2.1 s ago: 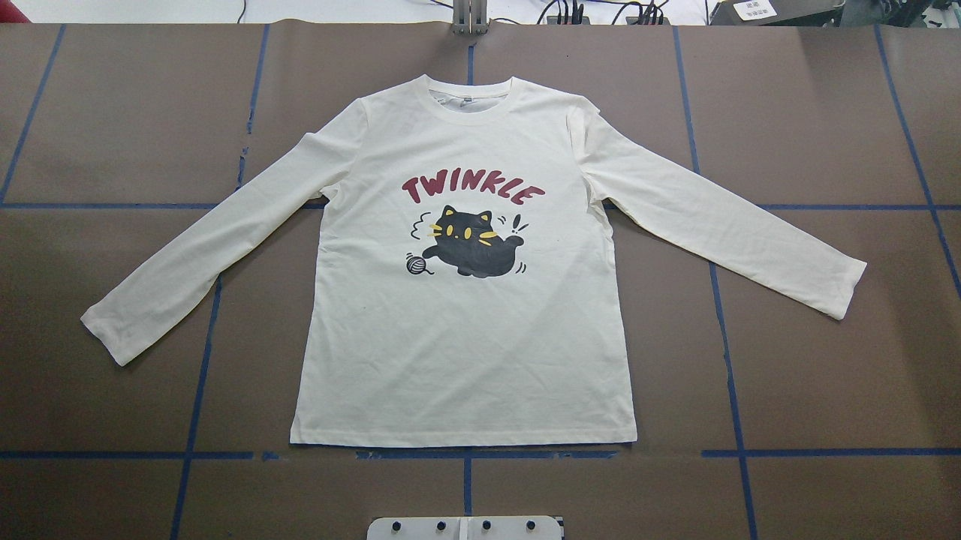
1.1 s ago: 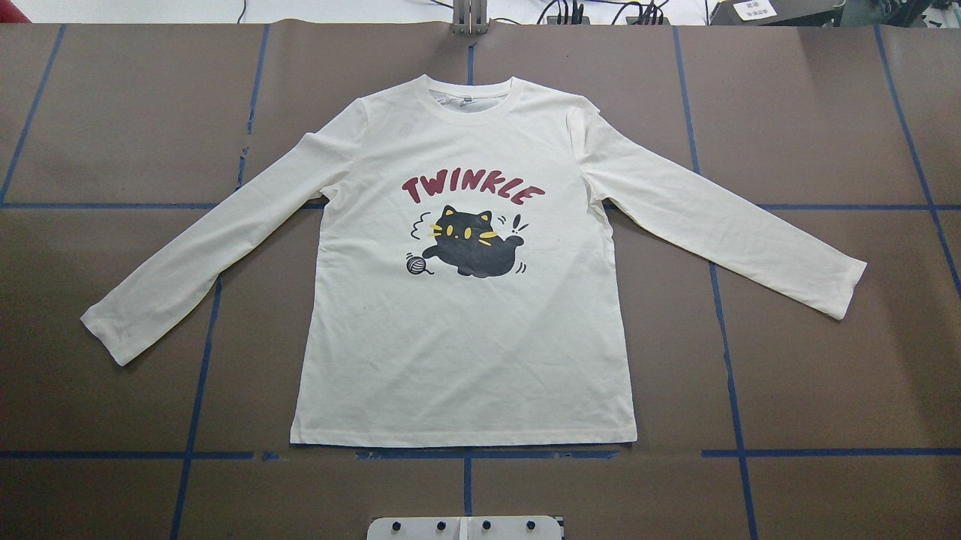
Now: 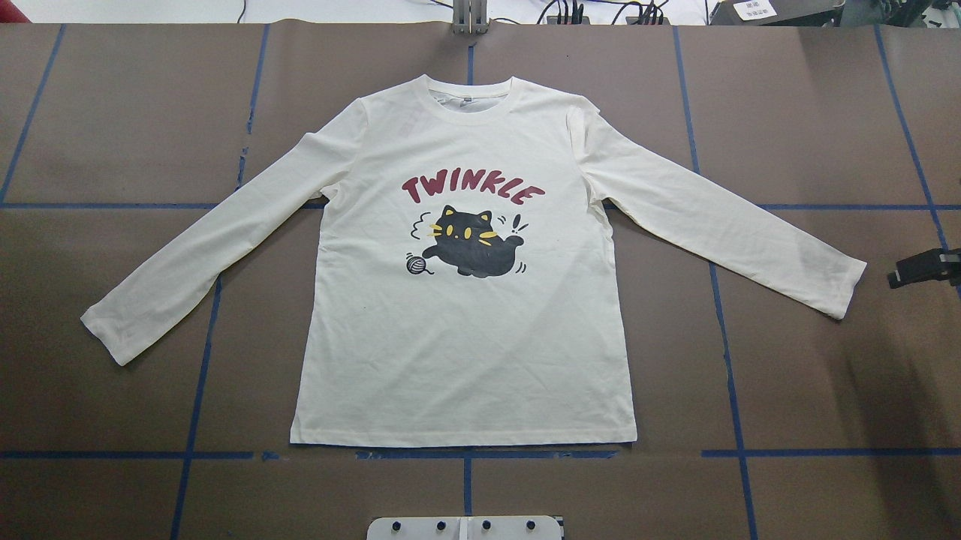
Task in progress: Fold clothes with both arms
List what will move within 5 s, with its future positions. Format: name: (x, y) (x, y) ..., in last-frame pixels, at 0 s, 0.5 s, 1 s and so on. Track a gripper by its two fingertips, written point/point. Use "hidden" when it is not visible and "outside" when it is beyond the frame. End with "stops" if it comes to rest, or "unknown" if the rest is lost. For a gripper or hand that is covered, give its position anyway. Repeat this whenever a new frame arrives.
white long-sleeve shirt: (467, 261) (467, 261) (467, 261) (467, 261) (467, 261) (465, 259) (460, 257) (447, 256) (436, 264) stops
robot's right gripper: (886, 284)/(942, 281) (830, 285)/(883, 279) (827, 286)/(879, 280) (822, 286)/(861, 283) (834, 284)/(836, 284) (805, 238)/(807, 238) (687, 138)/(690, 138) (528, 66)/(530, 67) (420, 134)/(422, 134) (393, 182)/(396, 182) (362, 205)/(364, 205)

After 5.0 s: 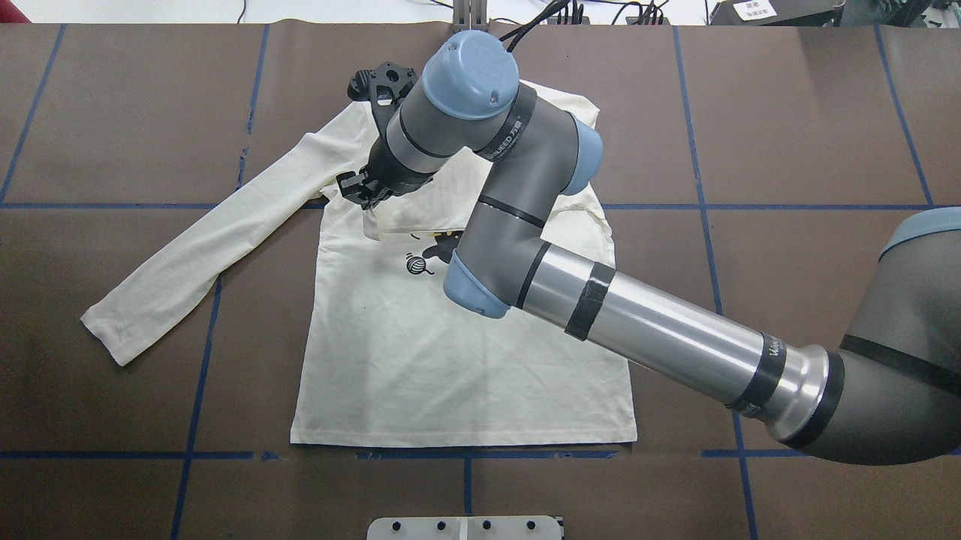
robot's left gripper: outside outside outside outside (29, 289)/(85, 270) (74, 334)/(128, 311) (72, 342)/(127, 320) (80, 345)/(127, 327) (100, 340)/(120, 332) (122, 330)/(123, 329) (171, 259)/(172, 258)
robot's right gripper: (365, 204)/(367, 203) (331, 228)/(339, 226) (315, 238)/(365, 231) (443, 174)/(501, 173) (604, 142)/(659, 135) (666, 130)/(721, 123) (670, 130)/(724, 123) (669, 129)/(724, 122) (670, 128)/(724, 121) (681, 127)/(736, 121) (751, 154)/(808, 150)

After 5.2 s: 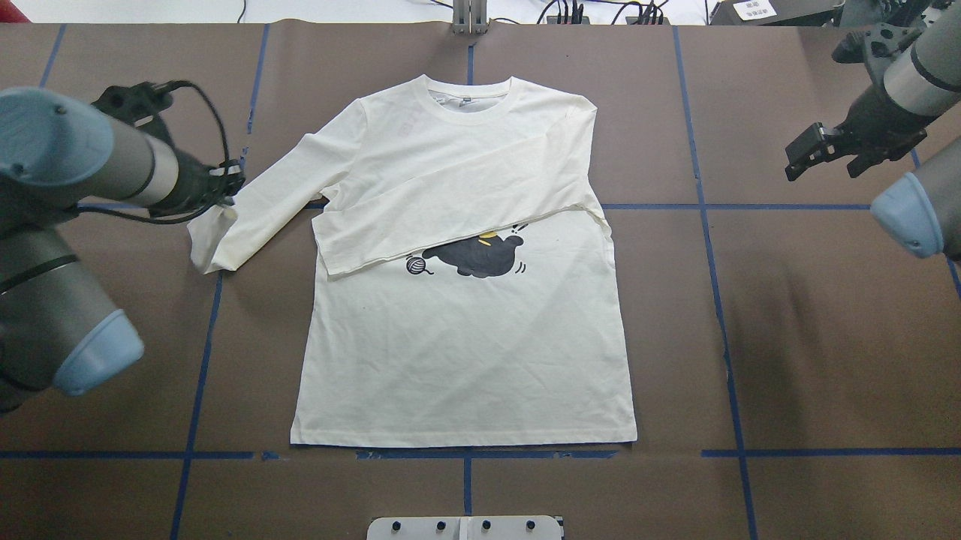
white long-sleeve shirt: (449, 262) (463, 265) stops
robot's left gripper: (228, 202)/(229, 202) (385, 108)/(386, 108) (509, 155)/(509, 154) (556, 227)/(557, 226) (598, 269)/(607, 266) (573, 273)/(627, 262) (482, 263)/(540, 259) (350, 266)/(410, 266) (265, 283)/(327, 289) (257, 284)/(320, 290) (256, 281)/(319, 287)
robot's right gripper: (788, 176)/(845, 172) (818, 197)/(874, 195) (820, 198)/(876, 197) (821, 199)/(877, 198) (817, 198)/(873, 197) (811, 196)/(867, 196) (770, 208)/(827, 210) (675, 266)/(732, 273) (613, 357)/(671, 367) (601, 414)/(659, 424) (602, 427)/(647, 434)

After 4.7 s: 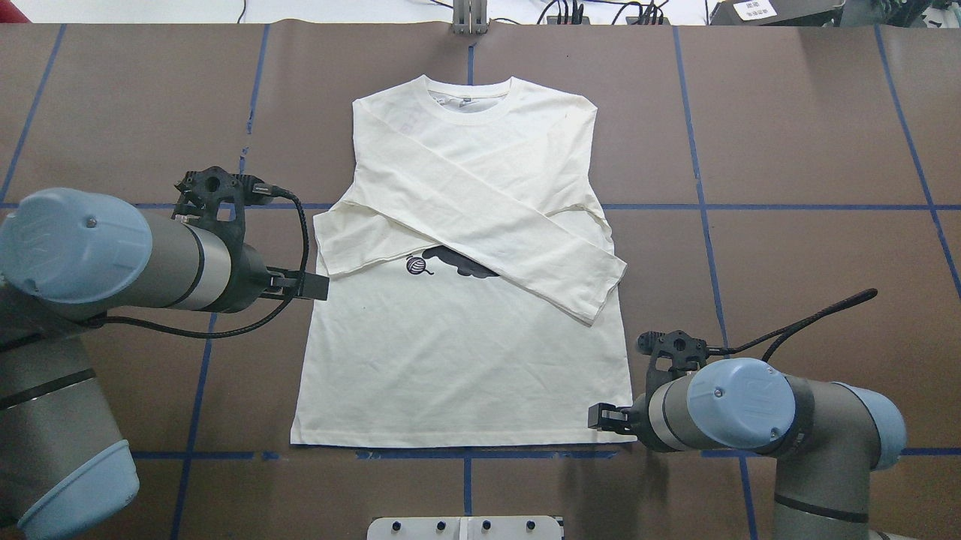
white long-sleeve shirt: (467, 270) (467, 270) (467, 270) (467, 270) (467, 270) (465, 270) (464, 269) (463, 271) (462, 274) (461, 277) (471, 333)
robot's left gripper: (257, 284)/(320, 290) (255, 280)/(319, 286) (252, 276)/(316, 281) (250, 276)/(313, 281) (259, 344)/(320, 335) (280, 430)/(338, 415) (277, 432)/(327, 418) (296, 427)/(311, 423) (303, 427)/(304, 427) (285, 439)/(287, 439) (288, 510)/(290, 510)
robot's right gripper: (599, 423)/(654, 431) (608, 426)/(642, 431) (621, 416)/(634, 418) (625, 414)/(626, 414) (619, 412)/(620, 413) (617, 398)/(618, 398) (616, 391)/(617, 391) (617, 389)/(617, 389) (617, 391)/(618, 391) (635, 411)/(635, 411) (666, 491)/(666, 491)

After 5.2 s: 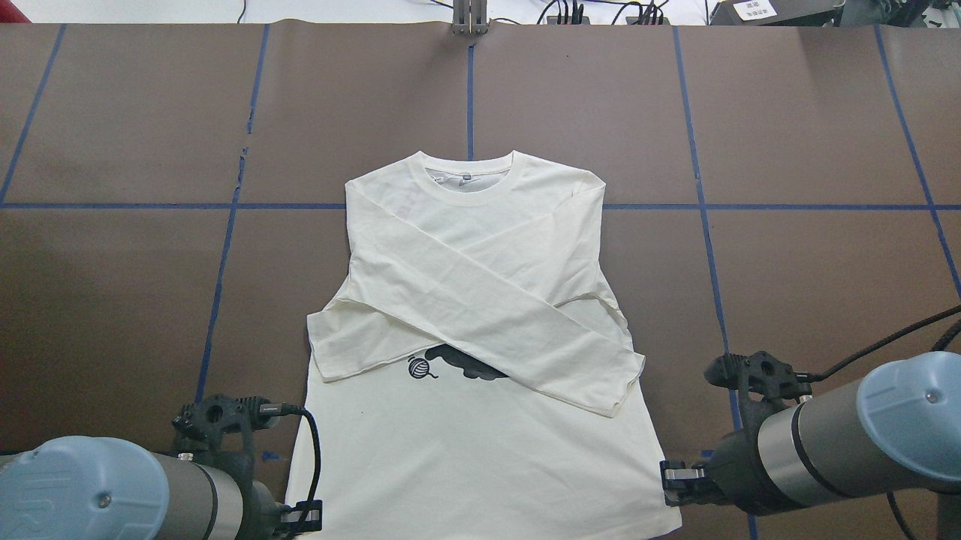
white long-sleeve shirt: (476, 363) (475, 325) (473, 277) (471, 257) (472, 248) stops
robot's left gripper: (293, 523)/(295, 522) (303, 438)/(305, 438) (290, 305)/(291, 304) (299, 227)/(301, 227) (302, 192)/(303, 192) (315, 178)/(316, 177) (318, 177)/(320, 177) (290, 171)/(329, 164) (257, 172)/(312, 163) (251, 176)/(307, 167) (250, 178)/(306, 168)
robot's right gripper: (667, 495)/(668, 495) (638, 377)/(638, 377) (622, 240)/(622, 240) (620, 169)/(620, 169) (613, 154)/(614, 154) (609, 150)/(610, 150) (605, 148)/(606, 148) (587, 147)/(626, 150) (584, 203)/(635, 205) (602, 274)/(653, 272) (606, 291)/(633, 290)

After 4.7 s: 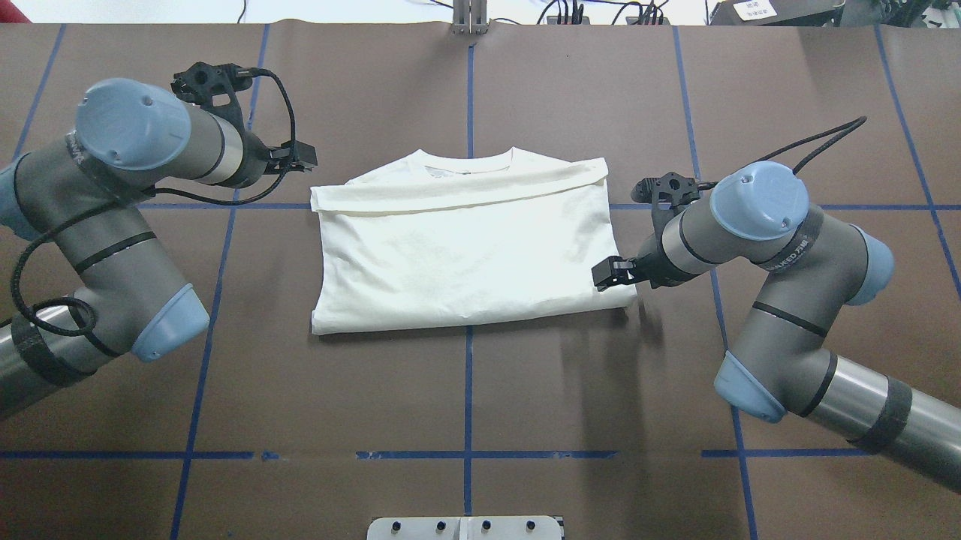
white long-sleeve shirt: (473, 245) (472, 245) (497, 268) (544, 329) (561, 356) (562, 359) (562, 359) (563, 359) (551, 347) (528, 326) (501, 291)
robot's left gripper: (251, 177)/(307, 167) (250, 178)/(306, 168) (251, 176)/(308, 166) (259, 184)/(316, 174) (294, 232)/(349, 222) (351, 337)/(404, 321) (369, 363)/(416, 346) (376, 355)/(415, 340) (393, 336)/(402, 332) (384, 278)/(387, 276) (385, 173)/(388, 172)
robot's right gripper: (600, 285)/(649, 282) (611, 293)/(627, 292) (638, 341)/(639, 341) (672, 464)/(672, 463) (654, 483)/(683, 474) (617, 379)/(672, 369) (605, 358)/(660, 349) (606, 352)/(662, 344) stops

